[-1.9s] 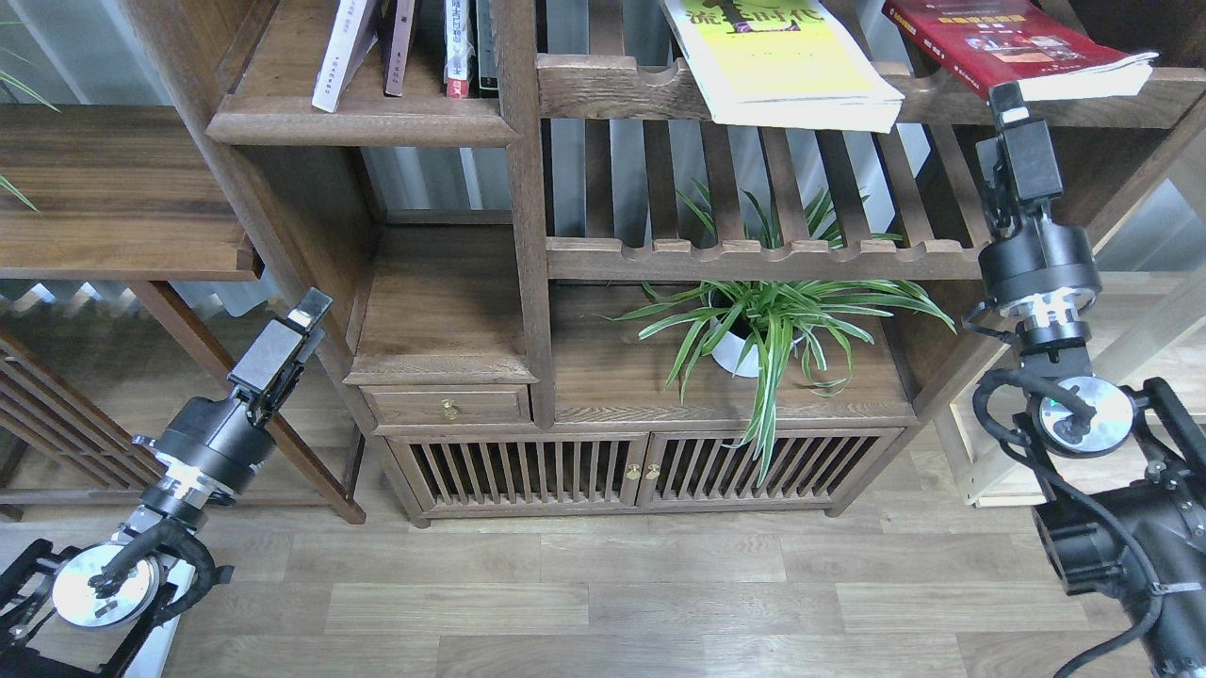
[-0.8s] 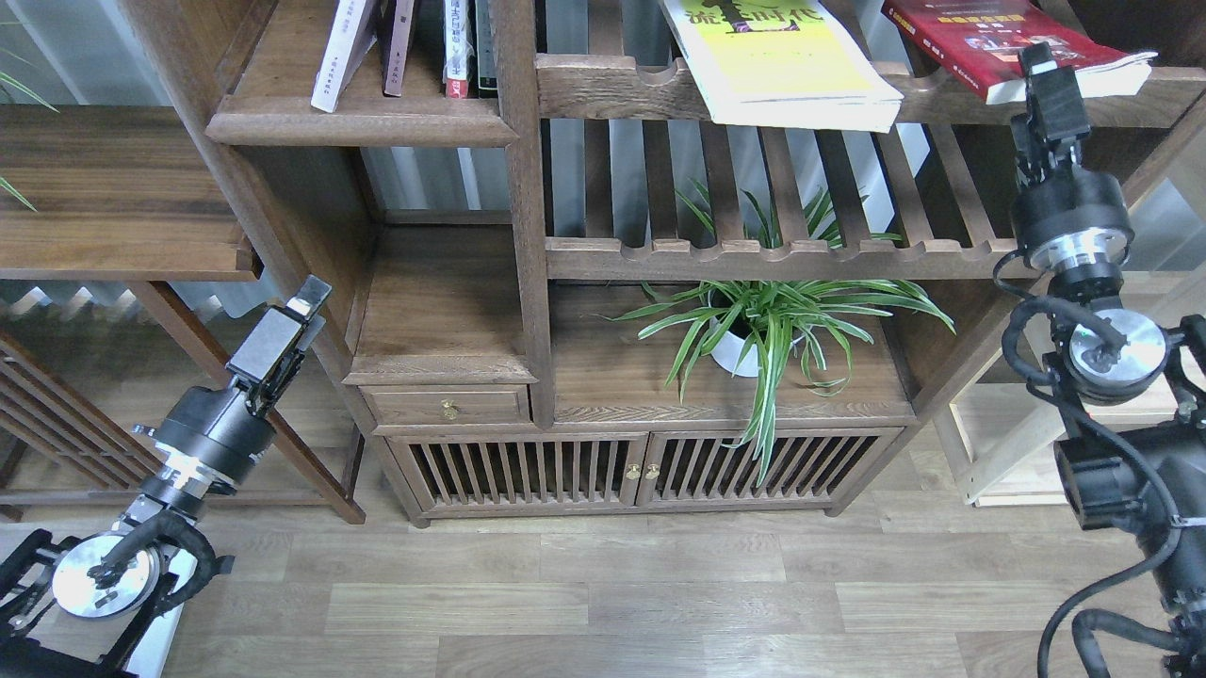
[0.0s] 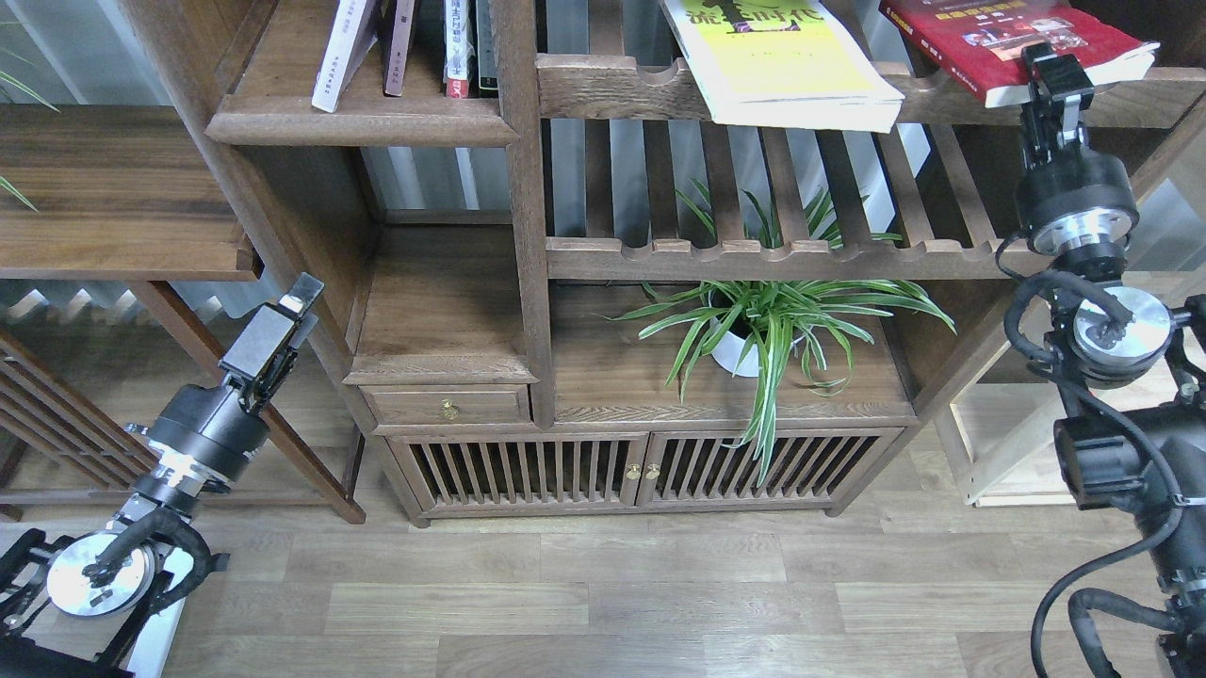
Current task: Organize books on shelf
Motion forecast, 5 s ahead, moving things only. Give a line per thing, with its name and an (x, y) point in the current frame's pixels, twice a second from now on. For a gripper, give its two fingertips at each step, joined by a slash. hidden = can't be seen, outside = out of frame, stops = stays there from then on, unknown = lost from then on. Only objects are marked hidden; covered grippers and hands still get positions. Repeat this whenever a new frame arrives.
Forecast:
red book: (1008, 32) (1044, 38) (1075, 101) (1076, 169) (1007, 280) (815, 366) (669, 413) (587, 448) (545, 474) (520, 493) (509, 501)
robot's left gripper: (287, 272)/(365, 321) (285, 273)/(363, 323) (293, 277)/(370, 326) (310, 292)/(384, 342) (331, 308)/(401, 360) (373, 384)/(436, 437) (407, 450)/(460, 509) (428, 461)/(478, 519) (441, 484)/(488, 541) (471, 499)/(508, 546) (480, 497)/(510, 535)
robot's right gripper: (1039, 69)/(1023, 73) (1062, 76)/(1045, 79) (1066, 195)/(1051, 198) (1057, 258)/(1045, 260) (1014, 339)/(1003, 340) (841, 413)/(834, 415) (662, 461)/(656, 465) (611, 497)/(605, 502) (560, 525)/(554, 531) (553, 533)/(546, 541) (545, 542)/(538, 550)

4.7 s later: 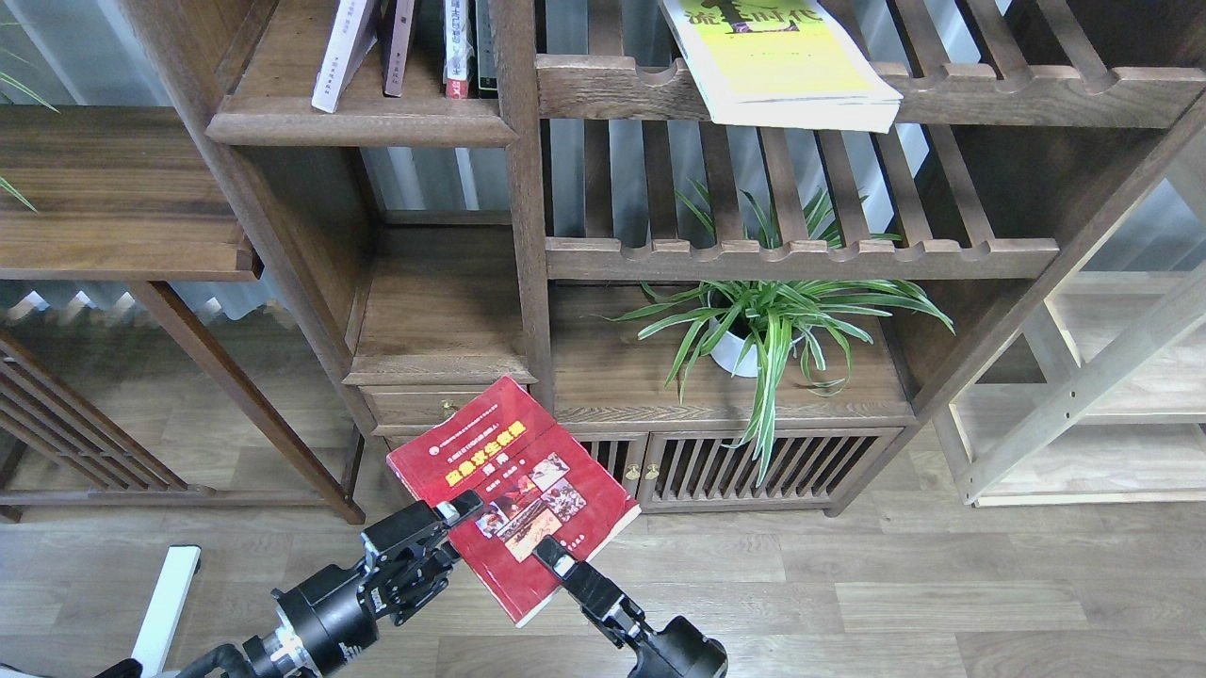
red book: (513, 497) (505, 505) (507, 508) (511, 510) (505, 510) (442, 484) (331, 429) (219, 374) (112, 301) (70, 193) (88, 92)
robot's left gripper: (477, 498)/(510, 540) (485, 502)/(505, 527) (486, 512)/(500, 529) (498, 518)/(502, 522) (489, 517)/(491, 519) (430, 493)/(430, 493) (339, 463)/(339, 463) (231, 398)/(231, 398) (71, 326)/(71, 326) (60, 217)/(60, 217) (44, 57)/(44, 57)
robot's right gripper: (550, 537)/(543, 544) (545, 542)/(537, 550) (545, 542)/(537, 551) (550, 538)/(527, 564) (579, 532)/(530, 591) (709, 487)/(648, 535) (701, 461)/(641, 510) (701, 449)/(644, 498) (697, 440)/(643, 491) stops

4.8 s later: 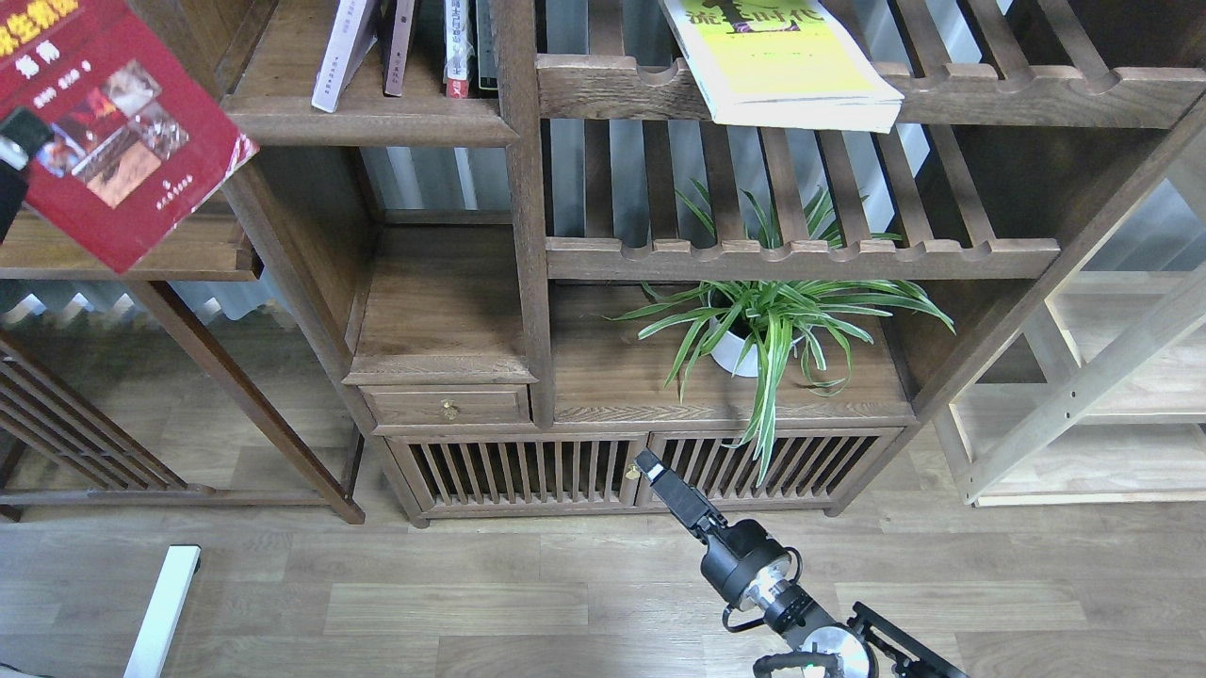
red book: (79, 107) (102, 66) (125, 25) (162, 5) (196, 1) (238, 3) (278, 5) (291, 1) (295, 4) (297, 11) (295, 16)
robot's left gripper: (48, 113)/(48, 113) (63, 20)/(64, 21) (81, 4)/(83, 6) outside outside outside outside outside outside outside outside
robot's right gripper: (689, 442)/(636, 495) (687, 440)/(634, 493) (687, 436)/(633, 489) (687, 431)/(632, 484) (686, 429)/(630, 481) (685, 433)/(627, 485) (686, 443)/(627, 494) (683, 455)/(623, 507) (684, 460)/(624, 512) (685, 464)/(624, 515) (689, 470)/(629, 521)

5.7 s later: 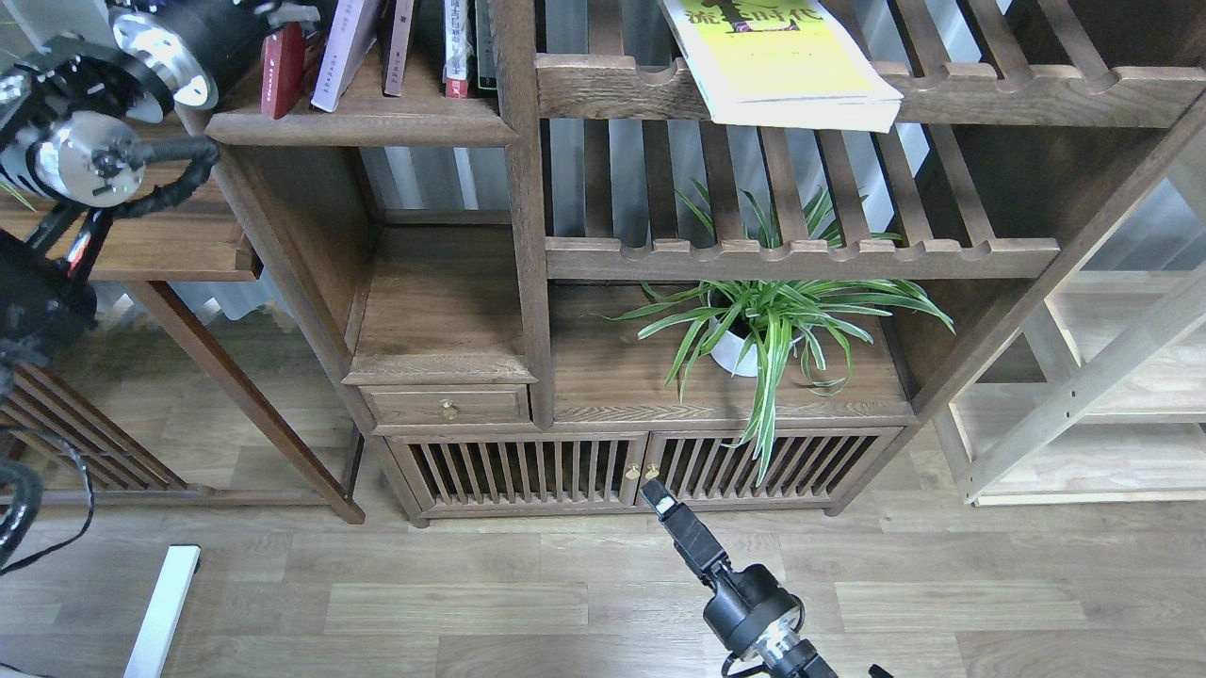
red book: (292, 23) (298, 24) (298, 24) (316, 32) stops
robot's left gripper: outside outside outside outside outside outside (145, 68)/(232, 140) (212, 258)/(285, 292) (258, 363)/(323, 395) (253, 373)/(318, 405) (262, 369)/(326, 403)
robot's right gripper: (691, 472)/(630, 523) (692, 478)/(631, 528) (691, 480)/(631, 531) (696, 479)/(635, 529) (705, 467)/(645, 514) (707, 470)/(648, 518) (705, 447)/(647, 495) (723, 388)/(660, 431) (740, 308)/(666, 343) (736, 152)/(650, 193) (747, 122)/(655, 163)

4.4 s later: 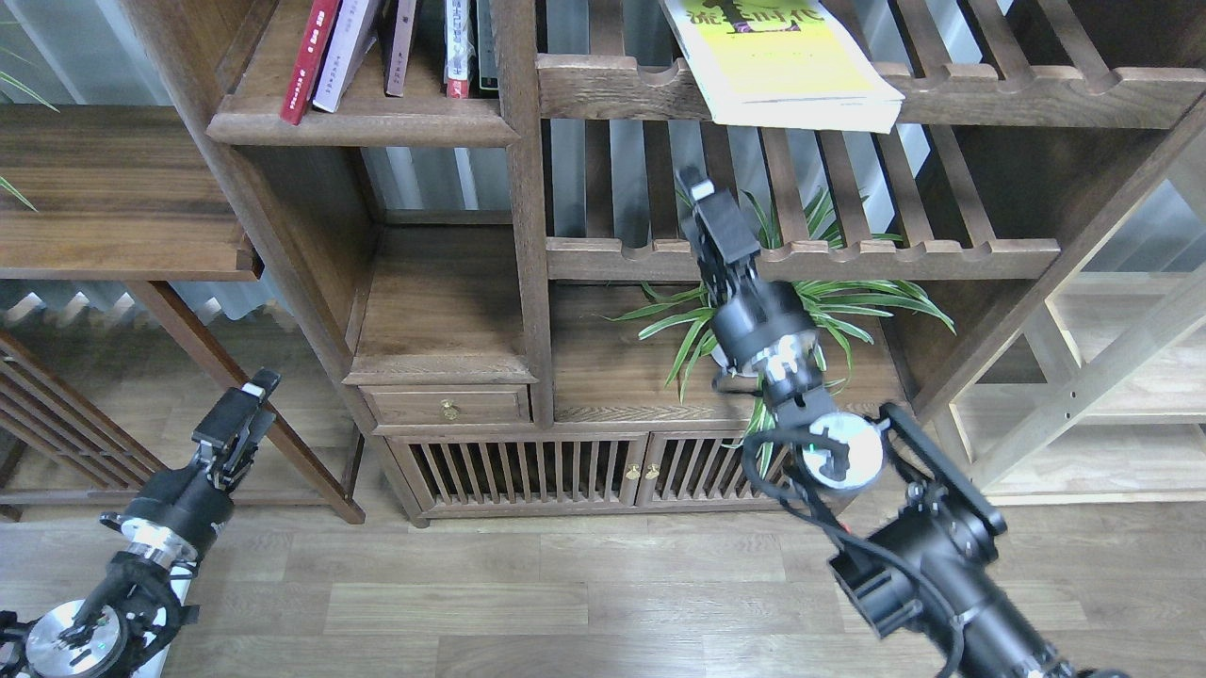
yellow and white book: (774, 49) (774, 49) (774, 49) (774, 49) (774, 49) (774, 49) (774, 49) (774, 52) (773, 89) (768, 169) (712, 338)
robot's left gripper: (251, 375)/(316, 407) (262, 371)/(326, 404) (272, 359)/(335, 394) (274, 349)/(337, 385) (274, 350)/(337, 386) (271, 349)/(335, 385) (270, 349)/(334, 385) (271, 349)/(335, 385) (271, 350)/(334, 385) (314, 355)/(373, 393) (385, 380)/(439, 421)
robot's right gripper: (732, 169)/(648, 210) (746, 122)/(656, 163) (801, 108)/(707, 143) (832, 104)/(738, 135) (829, 74)/(739, 105) (816, 87)/(749, 111) (819, 73)/(771, 89) (793, 103)/(788, 104) (791, 149)/(786, 151) (788, 245)/(784, 247) (744, 378)/(740, 380)

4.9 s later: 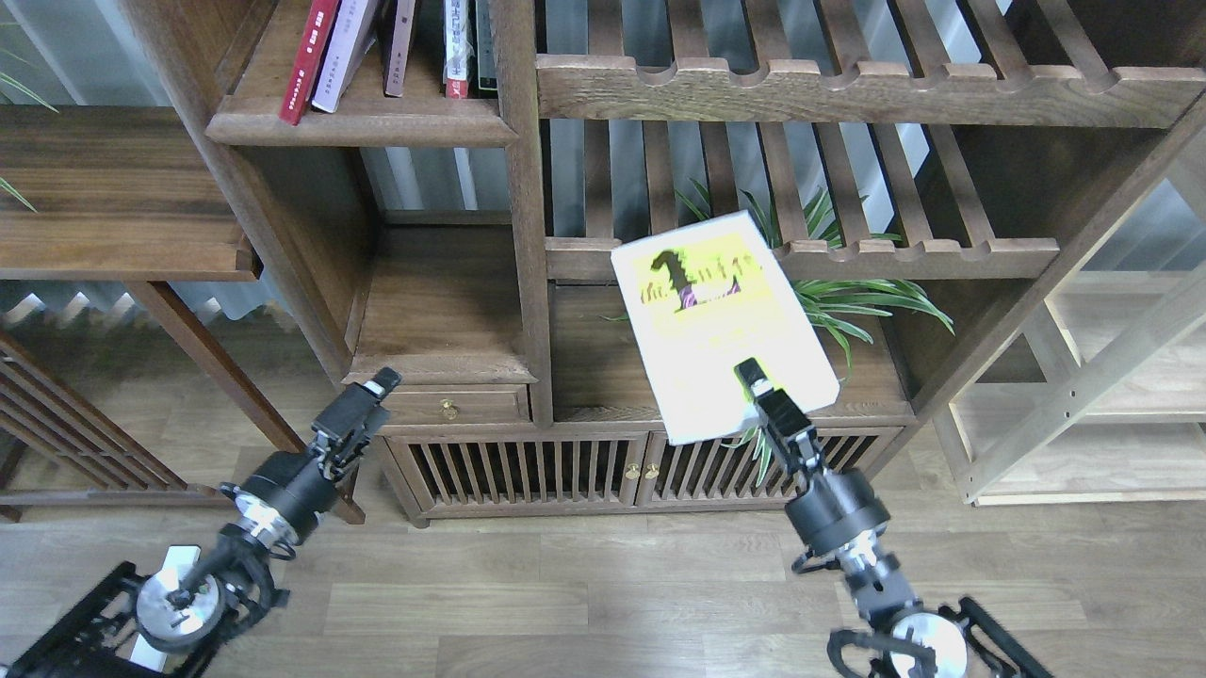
yellow and white book: (724, 328) (656, 390) (564, 437) (547, 451) (541, 459) (543, 464) (529, 458) (489, 438) (443, 417) (410, 402) (357, 383)
robot's left gripper: (373, 373)/(427, 414) (428, 401)/(478, 442) (466, 430)/(513, 477) (504, 438)/(531, 467) (507, 440)/(519, 452) (514, 449)/(525, 460) (519, 449)/(520, 449) (485, 420)/(485, 420) (400, 413)/(400, 413) (378, 421)/(378, 421) (354, 376)/(354, 376)
robot's right gripper: (749, 362)/(745, 364) (681, 424)/(677, 427) (594, 460)/(591, 463) (568, 462)/(565, 466) (574, 469)/(570, 473) (576, 470)/(572, 474) (623, 465)/(572, 515) (718, 470)/(659, 514) (755, 452)/(696, 491) stops

